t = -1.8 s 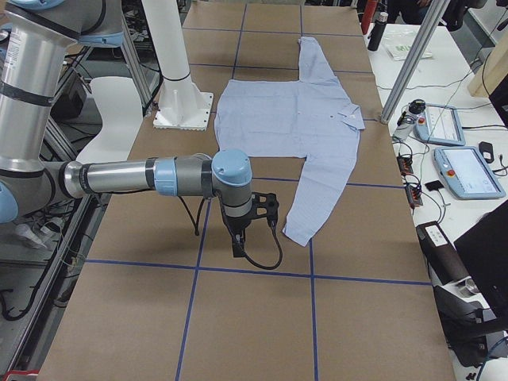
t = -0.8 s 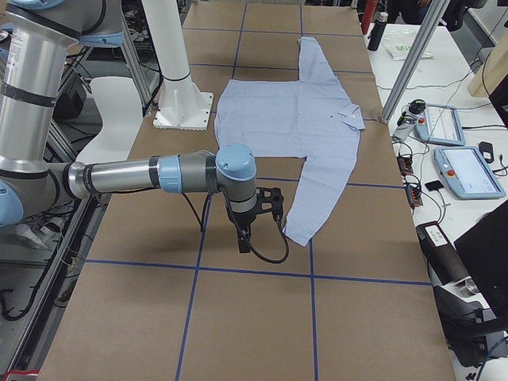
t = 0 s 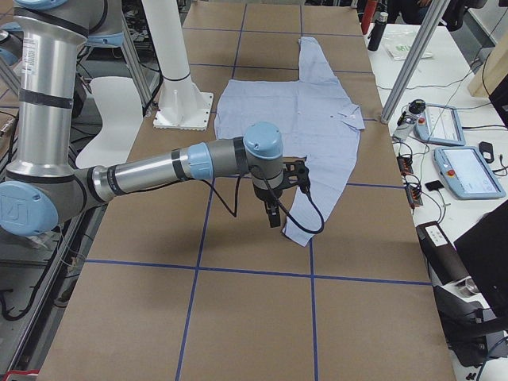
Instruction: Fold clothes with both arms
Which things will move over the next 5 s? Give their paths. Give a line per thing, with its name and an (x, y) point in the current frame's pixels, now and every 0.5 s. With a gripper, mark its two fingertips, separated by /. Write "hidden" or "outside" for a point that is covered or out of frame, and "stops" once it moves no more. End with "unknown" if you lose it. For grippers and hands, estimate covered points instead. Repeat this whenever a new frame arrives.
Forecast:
light blue long-sleeved shirt: (297, 131) (297, 131) (297, 131) (297, 131) (297, 131) (297, 131) (297, 132) (296, 129) (295, 124) (294, 121) (292, 117)
robot's right gripper: (268, 198)/(274, 223) (275, 195)/(285, 216) (281, 212)/(293, 231) (283, 218)/(296, 233) (284, 224)/(296, 236) (283, 228)/(294, 239) (287, 233)/(289, 235) (292, 215)/(292, 215) (307, 160)/(308, 160) (317, 115)/(317, 115) (321, 93)/(321, 93)

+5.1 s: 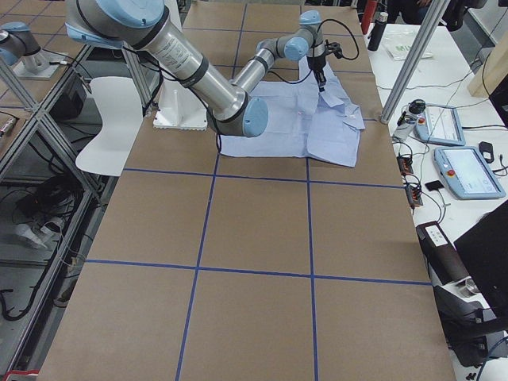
robot's right gripper: (322, 91)/(322, 91) (322, 83)/(322, 83) (318, 80)/(318, 80) (315, 78)/(315, 79) (313, 73)/(316, 80) (316, 85)/(318, 98) (317, 97)/(314, 110) (316, 96)/(313, 108) (319, 86)/(316, 95) (316, 70)/(314, 78) (314, 67)/(312, 75)

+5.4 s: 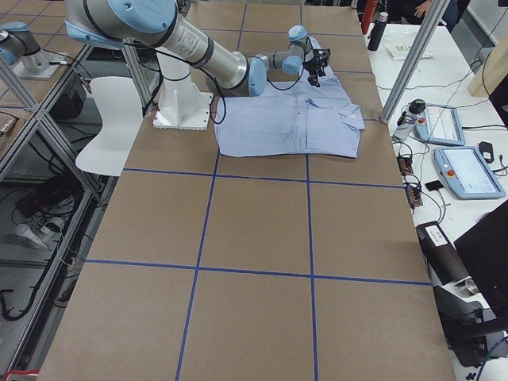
robot's left gripper: outside outside outside outside outside outside outside outside outside (315, 6)/(311, 12) (314, 19)/(311, 26)
robot's right gripper: (321, 77)/(318, 86) (322, 95)/(319, 104) (321, 100)/(320, 109) (320, 100)/(318, 107) (318, 98)/(318, 99) (315, 88)/(315, 88) (314, 72)/(312, 81) (318, 71)/(316, 81) (325, 68)/(324, 79) (329, 79)/(329, 93) (321, 111)/(326, 128)

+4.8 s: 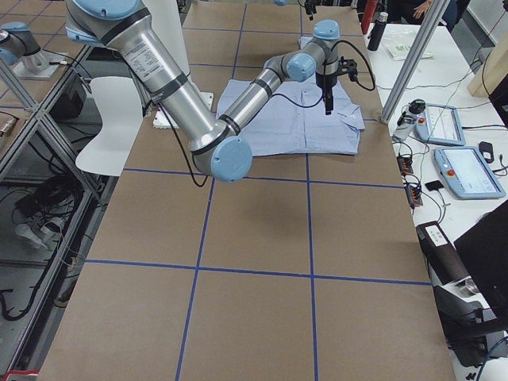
robot's left gripper: (315, 14)/(312, 21) (311, 26)/(309, 33) (306, 35)/(305, 40) (300, 37)/(300, 41) (299, 39)/(299, 41) (301, 40)/(300, 42) (301, 41)/(301, 41) (302, 43)/(302, 43) (311, 39)/(311, 39) (316, 47)/(316, 47) (319, 57)/(320, 57)
robot's right gripper: (325, 98)/(328, 113) (314, 128)/(320, 146) (311, 132)/(318, 151) stops

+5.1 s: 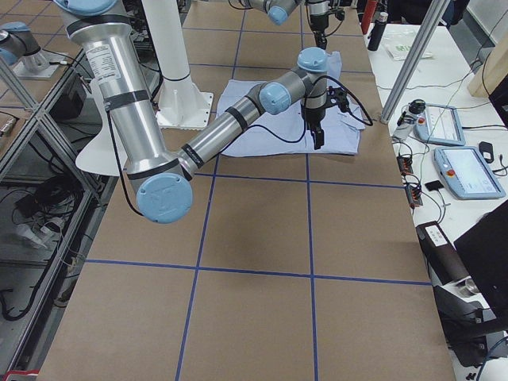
robot's left gripper: (321, 59)/(321, 59) (317, 82)/(317, 82) (312, 103)/(312, 103) (302, 114)/(305, 118) (294, 113)/(297, 120) (285, 97)/(284, 104) (271, 67)/(267, 73) (259, 60)/(256, 65) (246, 70)/(244, 75) (241, 77)/(240, 80) (236, 79)/(234, 82)
robot's right gripper: (310, 130)/(317, 148) (310, 130)/(317, 149) (310, 131)/(317, 149) (310, 131)/(317, 149) (305, 127)/(309, 145) (290, 120)/(290, 136) (260, 119)/(258, 135) (242, 125)/(238, 140) stops

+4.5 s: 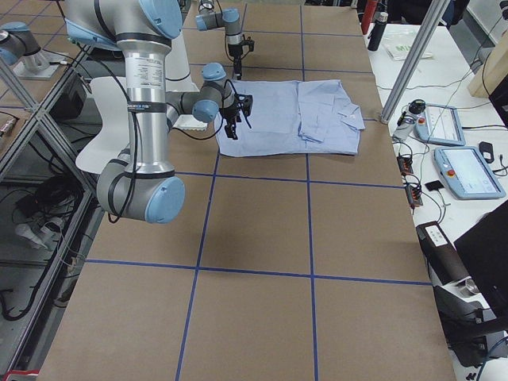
robot's left gripper: (240, 77)/(239, 80) (235, 79)/(234, 82) (234, 80)/(233, 83) (233, 81)/(233, 83) (233, 82)/(233, 82) (233, 81)/(233, 81) (234, 80)/(234, 80) (234, 78)/(234, 79) (234, 78)/(234, 78) (234, 78)/(234, 78) (231, 72)/(231, 72)
robot's right gripper: (240, 123)/(236, 139) (239, 123)/(236, 139) (239, 122)/(236, 138) (239, 122)/(236, 138) (237, 125)/(233, 141) (232, 135)/(228, 152) (229, 143)/(225, 156) (225, 147)/(222, 157) (222, 148)/(220, 155) (221, 150)/(221, 150) (220, 136)/(220, 136)

